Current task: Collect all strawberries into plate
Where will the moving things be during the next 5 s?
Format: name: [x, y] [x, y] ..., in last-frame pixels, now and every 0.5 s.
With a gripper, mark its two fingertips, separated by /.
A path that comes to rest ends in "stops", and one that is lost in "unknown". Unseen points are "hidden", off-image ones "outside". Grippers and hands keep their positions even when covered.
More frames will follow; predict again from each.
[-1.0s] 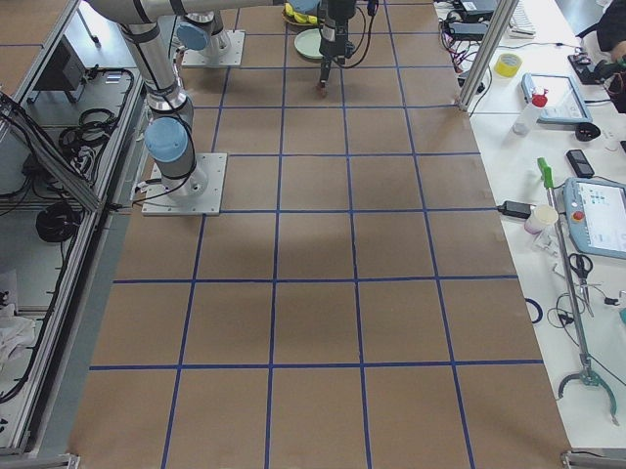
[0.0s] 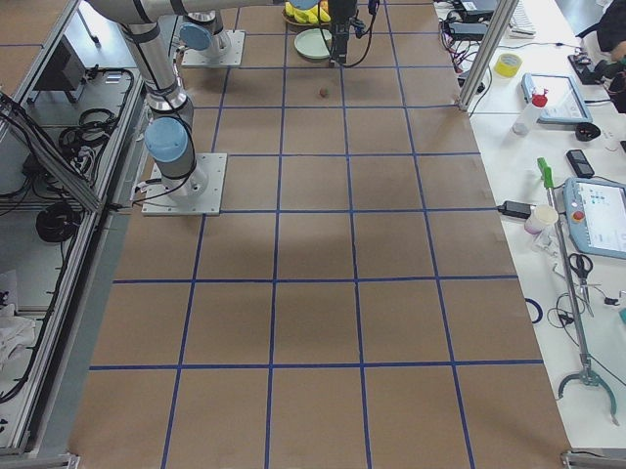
robot's left gripper: [328, 66]/[329, 69] [327, 32]/[327, 36] [315, 36]/[316, 40] [316, 33]/[317, 39] [327, 31]/[331, 41] [334, 55]/[338, 65] [330, 75]/[332, 86] [324, 83]/[325, 94] [319, 90]/[320, 97] [325, 88]/[326, 92] [337, 58]/[339, 62]

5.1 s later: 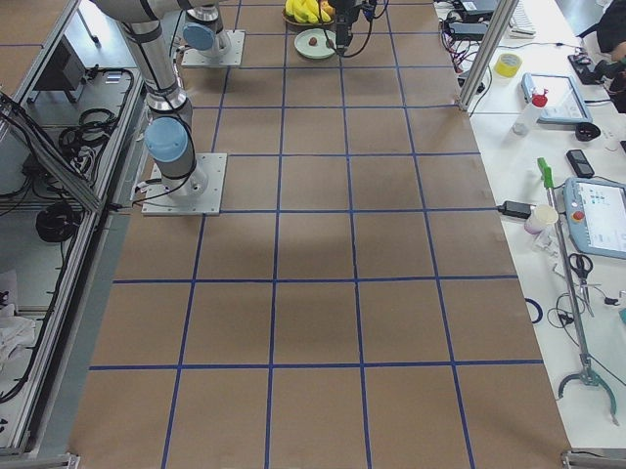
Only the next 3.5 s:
robot's left gripper: [338, 51]/[339, 54] [327, 33]/[329, 38] [324, 29]/[328, 38] outside/[342, 1] outside outside outside outside

